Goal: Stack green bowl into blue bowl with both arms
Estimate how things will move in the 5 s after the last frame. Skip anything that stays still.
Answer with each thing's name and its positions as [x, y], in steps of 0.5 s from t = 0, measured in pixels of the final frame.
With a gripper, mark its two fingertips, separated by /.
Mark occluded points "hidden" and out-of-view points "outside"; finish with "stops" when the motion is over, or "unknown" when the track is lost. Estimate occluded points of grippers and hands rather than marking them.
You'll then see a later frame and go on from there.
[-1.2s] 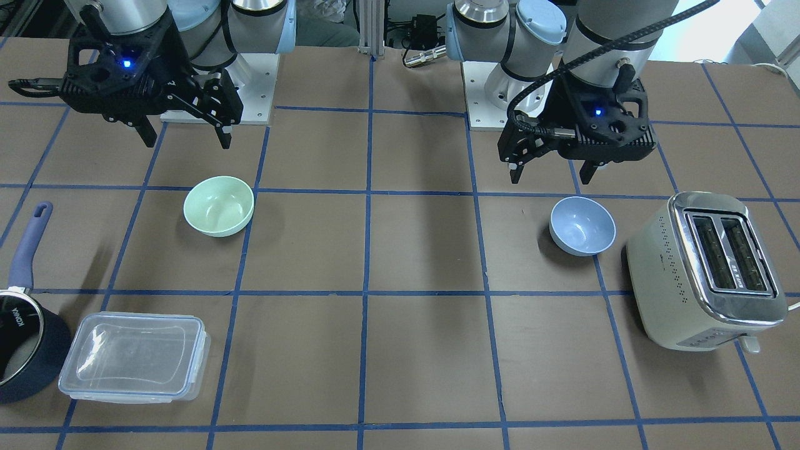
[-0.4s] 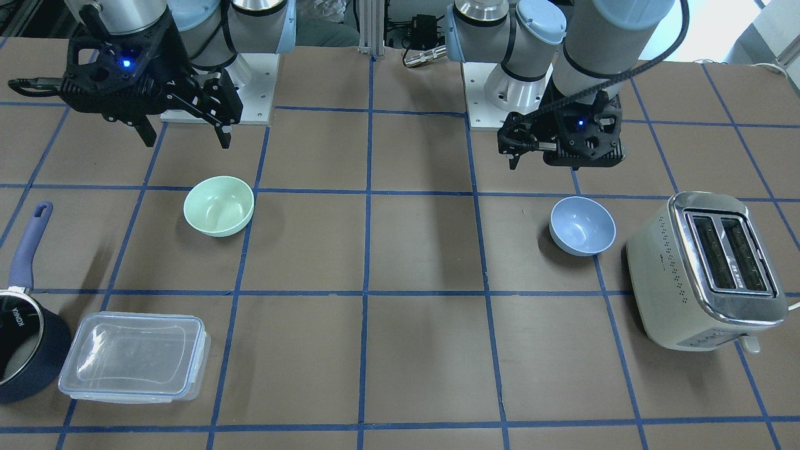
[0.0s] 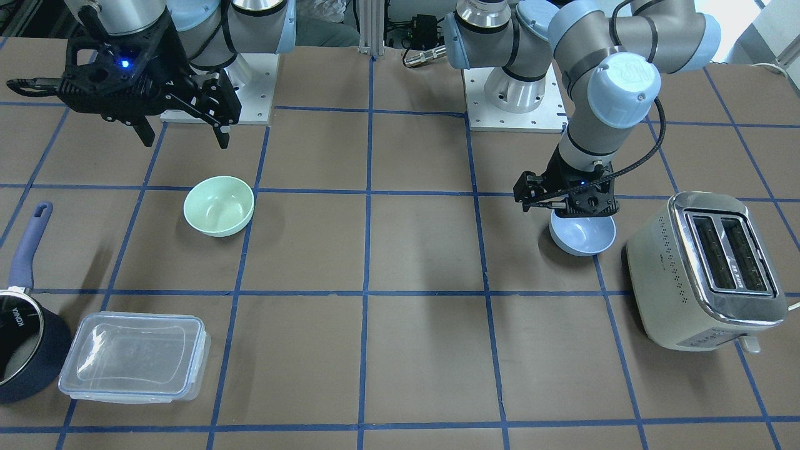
blue bowl: [582, 226] [582, 226] [570, 229] [524, 241] [477, 253] [425, 260] [379, 264] [376, 265] stops
green bowl: [219, 206] [219, 206] [219, 206] [219, 206] [219, 206] [219, 206] [219, 206] [219, 206] [219, 206] [227, 210] [254, 222]
robot's left gripper: [572, 206]/[526, 208] [563, 225]/[523, 227] [557, 227]/[533, 229] [545, 232]/[543, 232] [473, 248]/[471, 248] [368, 258]/[366, 258] [348, 267]/[343, 267] [411, 275]/[372, 275] [536, 229]/[479, 225] [590, 144]/[525, 141] [598, 165]/[533, 162]
robot's right gripper: [222, 144]/[155, 142] [222, 144]/[155, 142] [223, 144]/[156, 142] [224, 144]/[156, 142] [223, 144]/[155, 142] [192, 146]/[124, 144] [156, 176]/[98, 177] [190, 193]/[142, 194] [210, 204]/[172, 203] [204, 207]/[192, 207] [200, 218]/[198, 218]

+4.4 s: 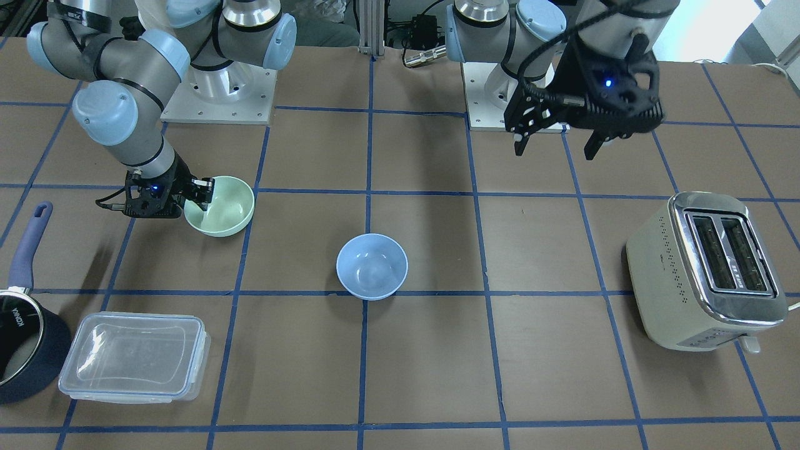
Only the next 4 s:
green bowl: [219, 206] [246, 219] [274, 231] [323, 243] [370, 253] [371, 258] stops
robot's left gripper: [583, 159]/[520, 155] [596, 159]/[531, 156] [597, 169]/[532, 166] stops
robot's right gripper: [209, 206]/[185, 206] [196, 213]/[194, 213] [226, 228]/[224, 228] [308, 237]/[306, 237] [340, 250]/[338, 249] [340, 255]/[313, 252] [280, 225]/[228, 217] [233, 166]/[171, 158] [229, 146]/[163, 140]

